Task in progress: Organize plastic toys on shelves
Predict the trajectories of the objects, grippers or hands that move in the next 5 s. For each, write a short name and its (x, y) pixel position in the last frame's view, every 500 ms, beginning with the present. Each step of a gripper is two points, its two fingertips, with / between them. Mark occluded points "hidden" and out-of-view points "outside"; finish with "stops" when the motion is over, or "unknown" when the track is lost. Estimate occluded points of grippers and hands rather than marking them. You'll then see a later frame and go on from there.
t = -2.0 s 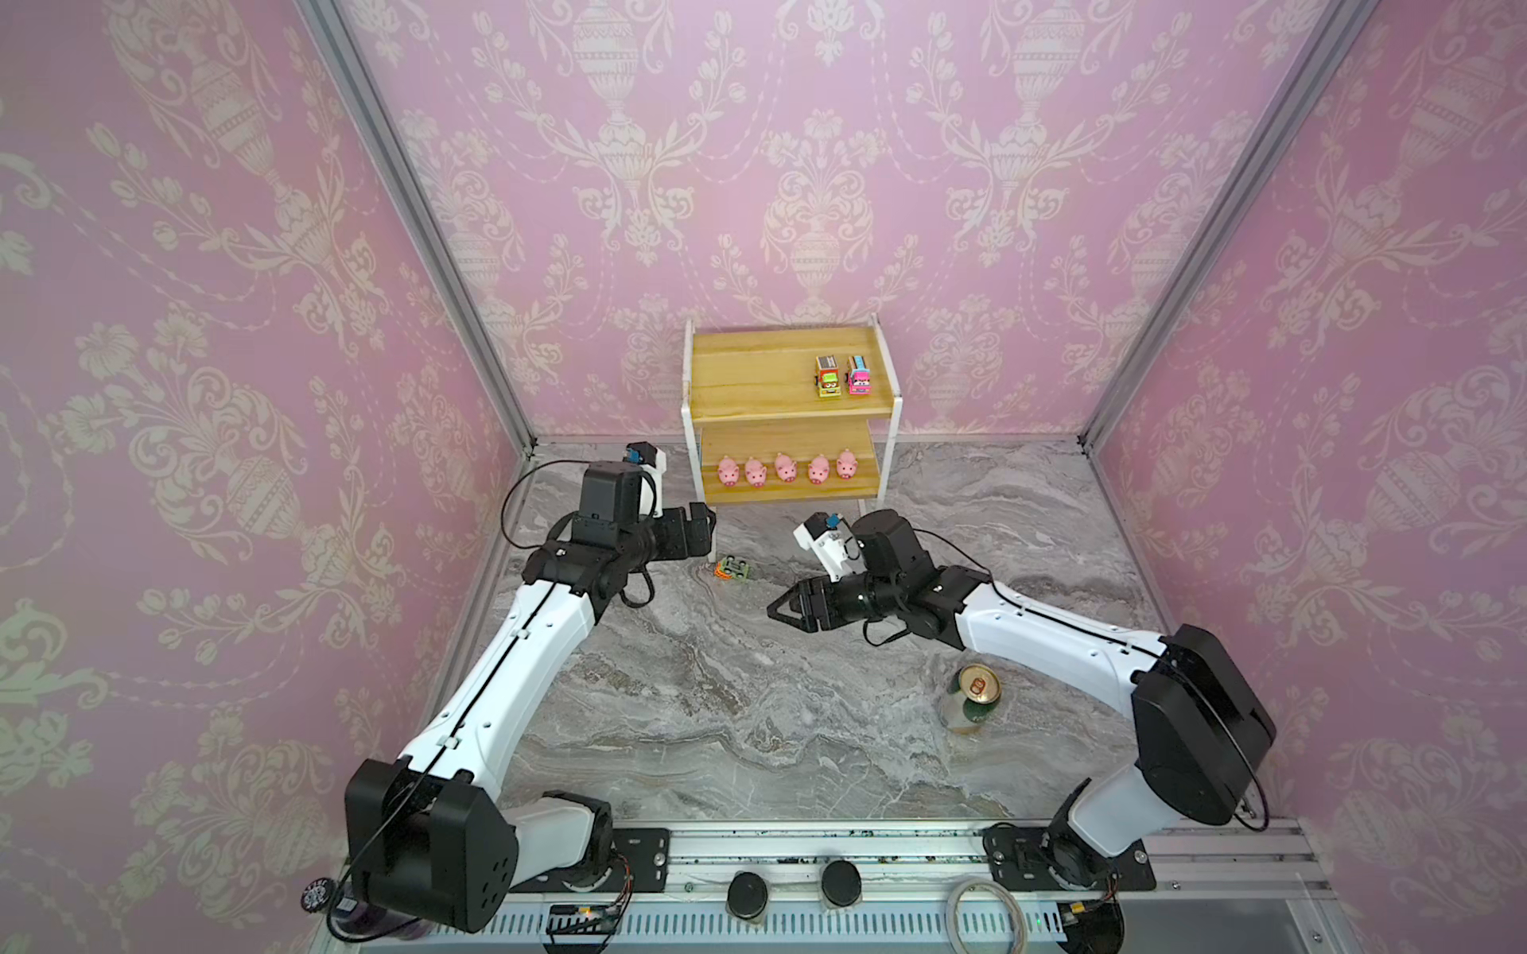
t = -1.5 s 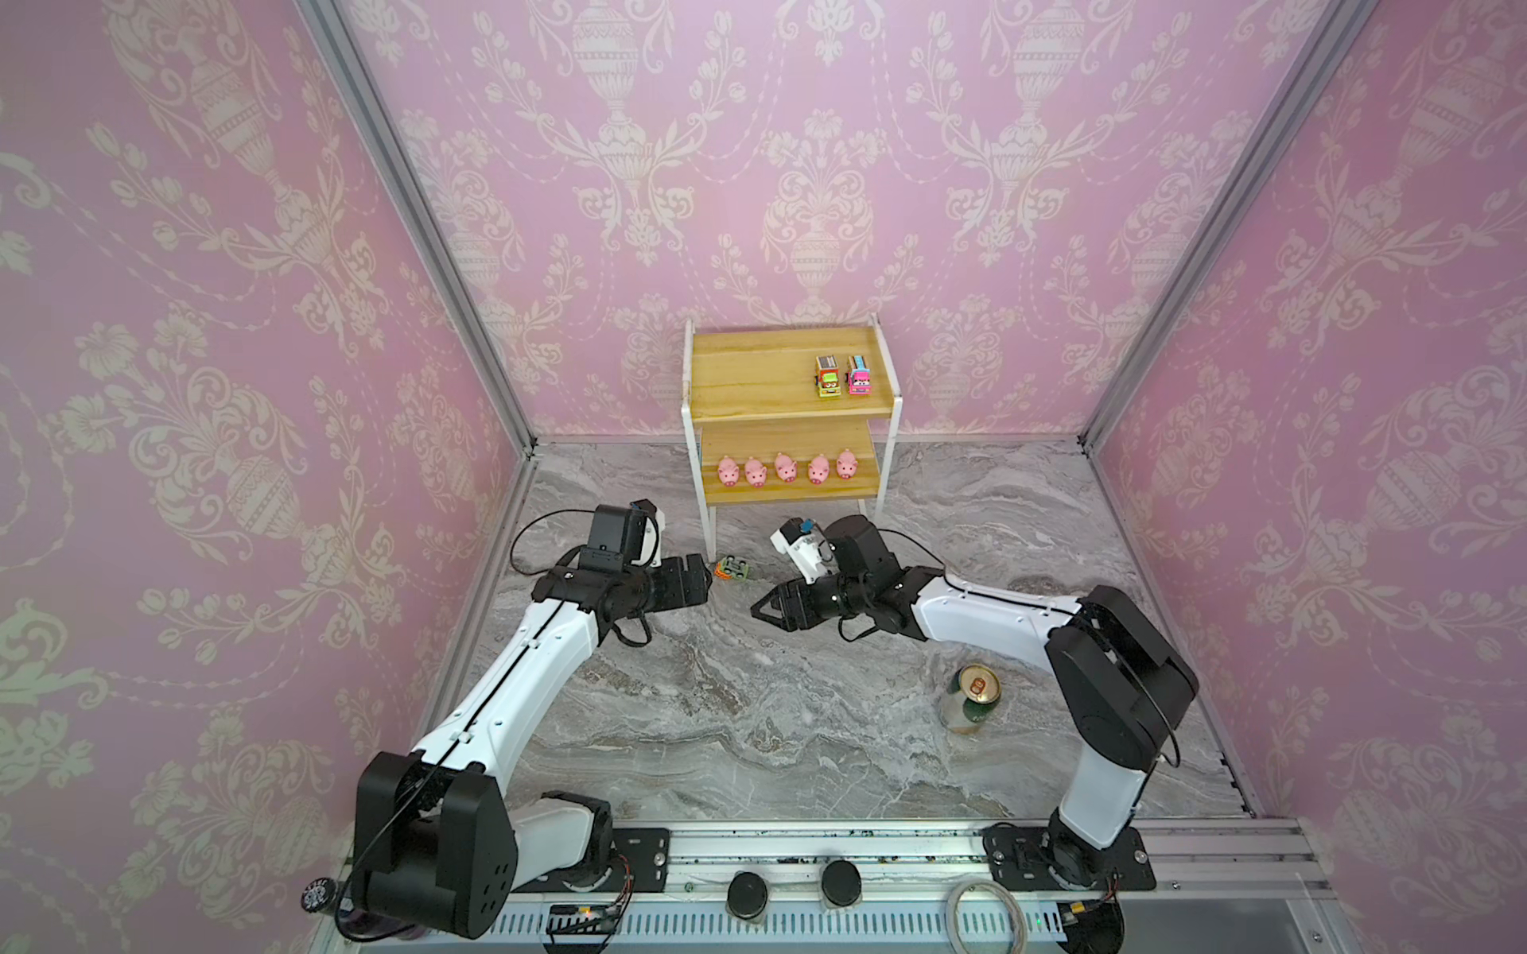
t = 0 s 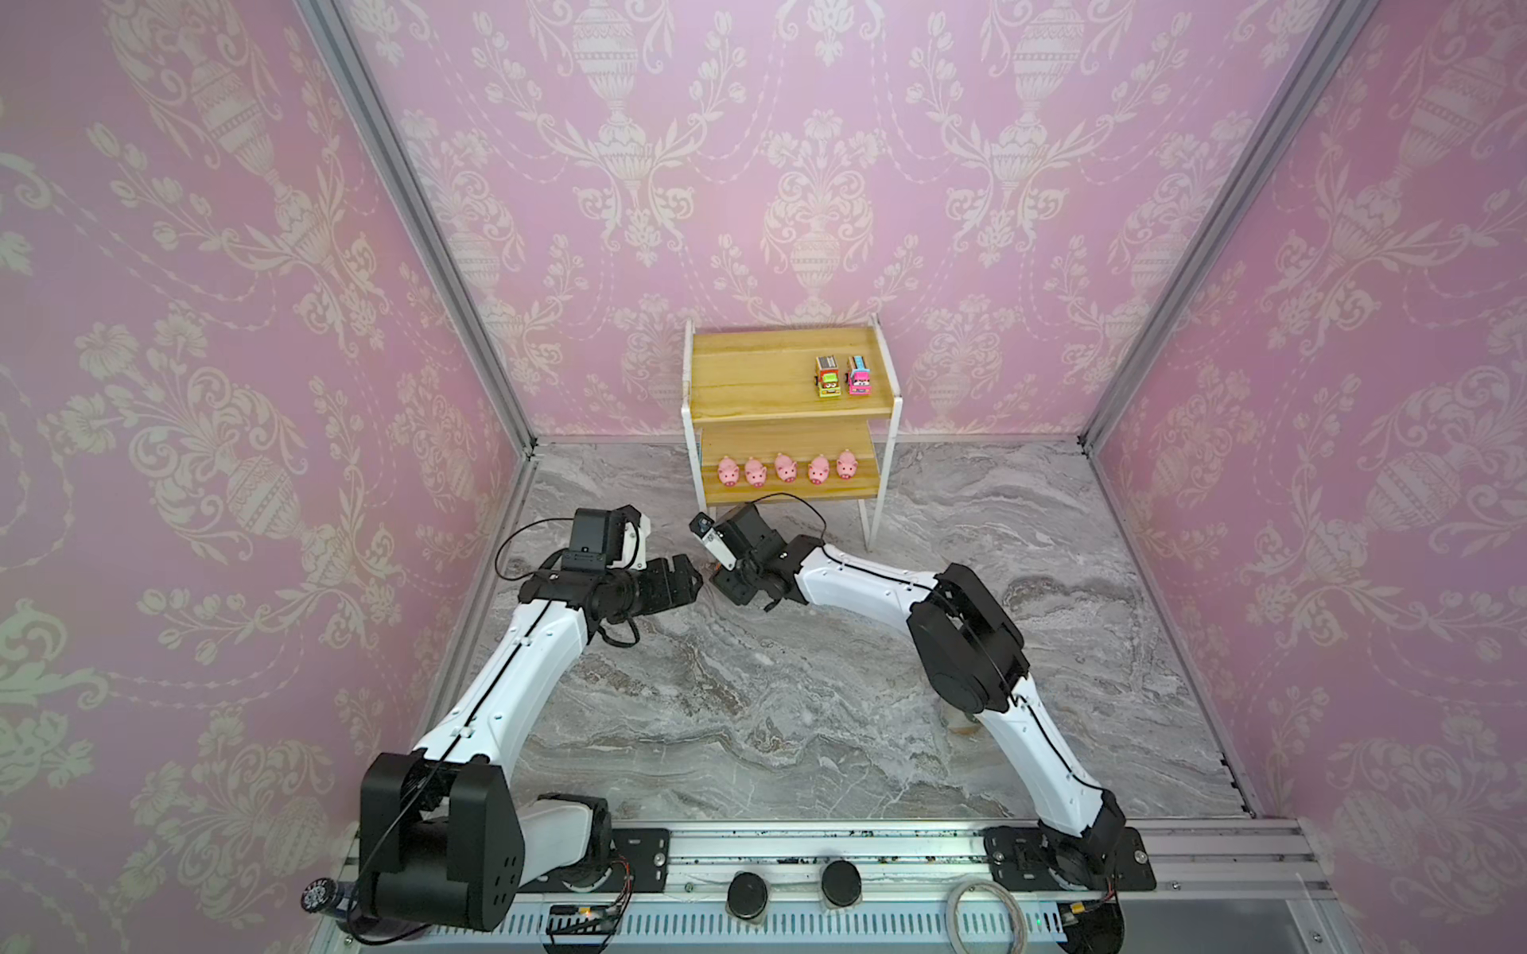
robot's right gripper: (720, 579)/(743, 551) (728, 571)/(738, 555) (745, 601)/(756, 588) (739, 658)/(752, 650) (771, 648)/(808, 632) (778, 646)/(814, 624) (746, 666)/(765, 633) (748, 655)/(758, 622) (753, 641)/(760, 622) (758, 626)/(781, 597) (766, 648)/(794, 621)

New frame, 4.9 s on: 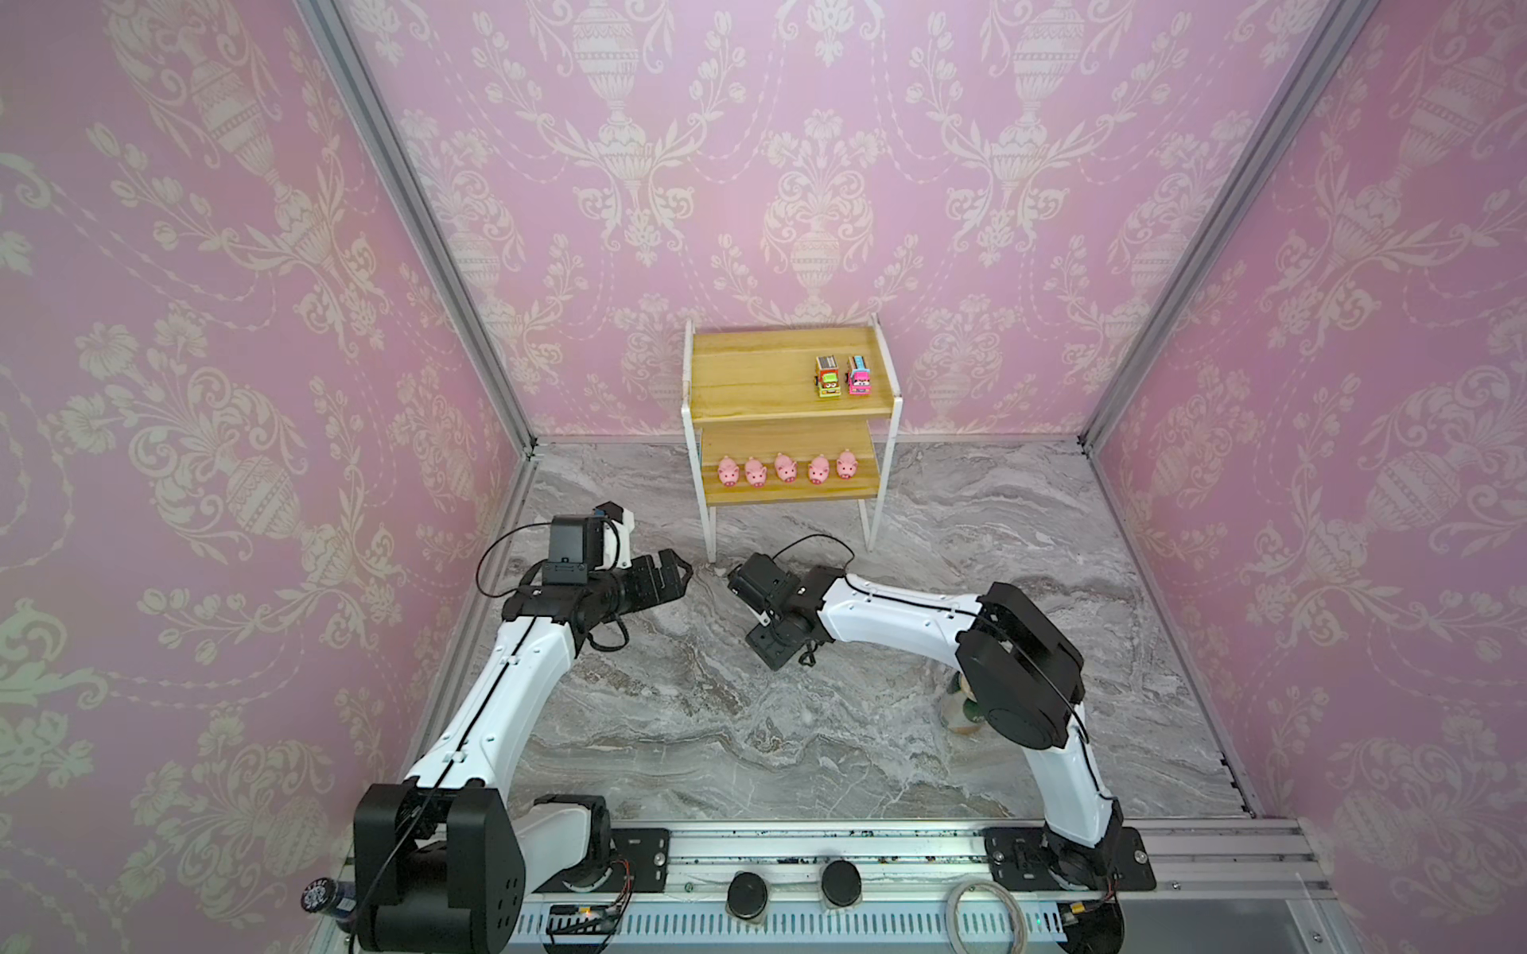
orange and green toy truck: hidden hidden hidden (814, 631) (818, 634) hidden hidden hidden hidden hidden (784, 398)
robot's left gripper: (639, 587)/(690, 570) (640, 587)/(691, 570) (642, 584)/(692, 568) (641, 581)/(692, 566) (641, 581)/(692, 566) (641, 581)/(692, 566) (640, 579)/(691, 564) (640, 578)/(691, 563) (640, 578)/(691, 563) (651, 579)/(701, 566) (667, 574)/(719, 564)
robot's right gripper: (765, 648)/(794, 619) (765, 639)/(784, 625) (792, 627)/(810, 625) (814, 613)/(837, 623) (838, 618)/(872, 625) (812, 611)/(849, 625) (811, 620)/(835, 634) (814, 631)/(827, 637) (785, 587)/(801, 585) (771, 420)/(790, 415) (783, 382)/(801, 377)

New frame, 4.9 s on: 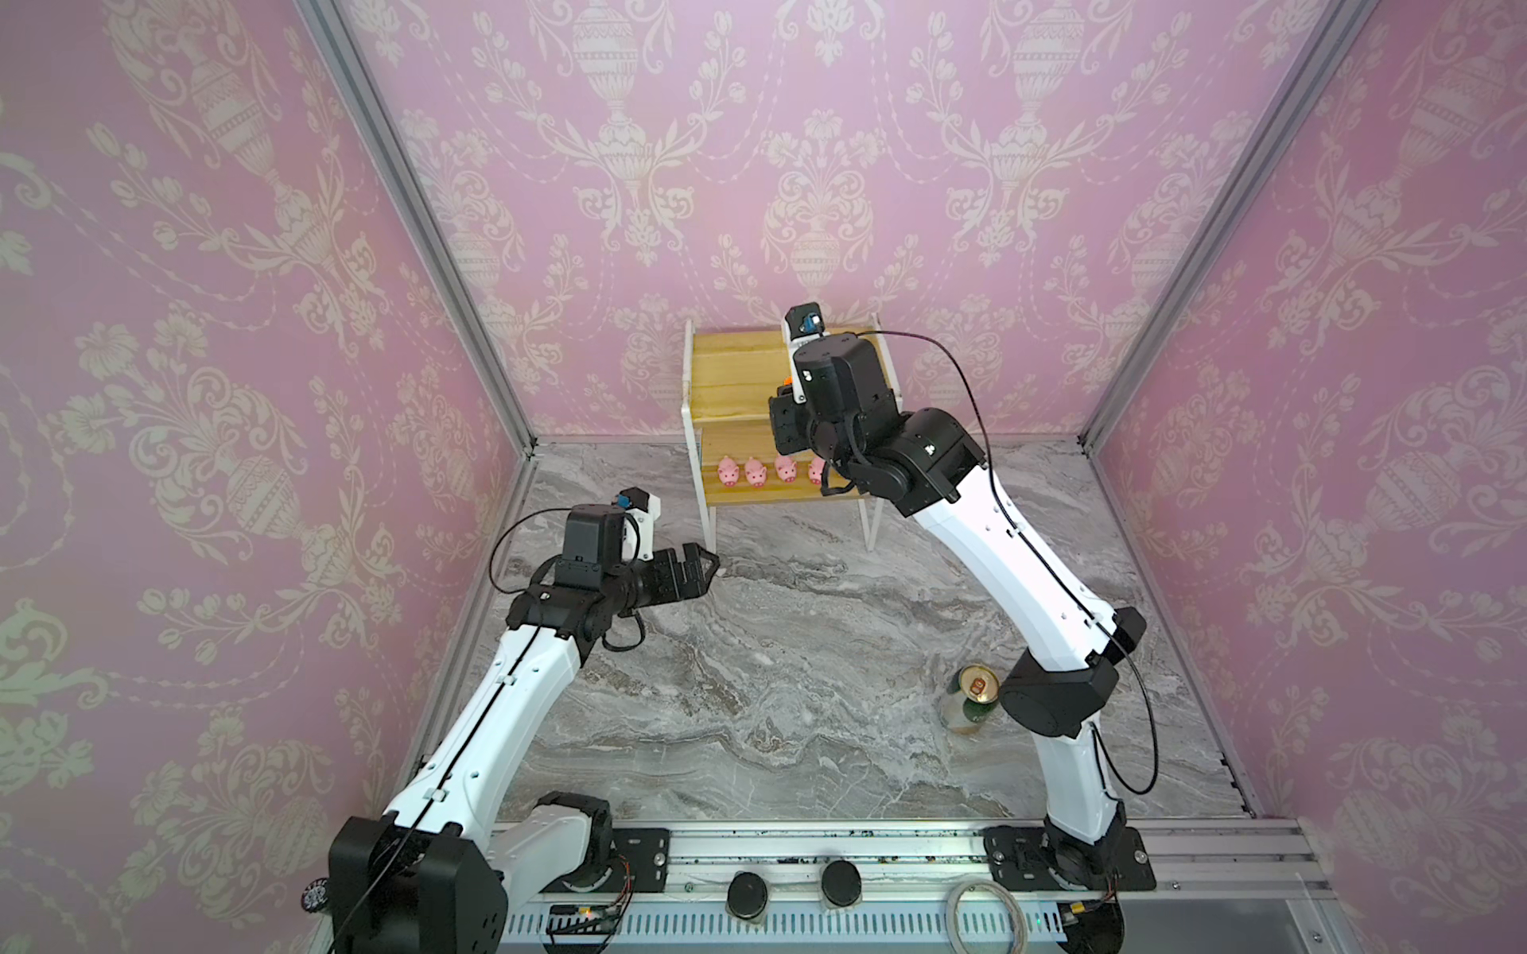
robot's left gripper: (665, 572)/(717, 562) (674, 571)/(726, 561) (675, 572)/(727, 562) (676, 569)/(727, 559) (676, 568)/(728, 558) (676, 568)/(728, 558) (667, 562)/(721, 553) (569, 528)/(634, 510) (566, 600)/(628, 588) (581, 582)/(639, 574) (581, 575)/(639, 568)
robot's right gripper: (782, 392)/(800, 387) (777, 376)/(794, 372) (778, 372)/(797, 370) (771, 378)/(791, 375) (768, 379)/(792, 375) (762, 369)/(795, 365) (767, 331)/(827, 324) (998, 438)/(1085, 439) (994, 607)/(1065, 608) (989, 597)/(1052, 599) (975, 578)/(1033, 579)

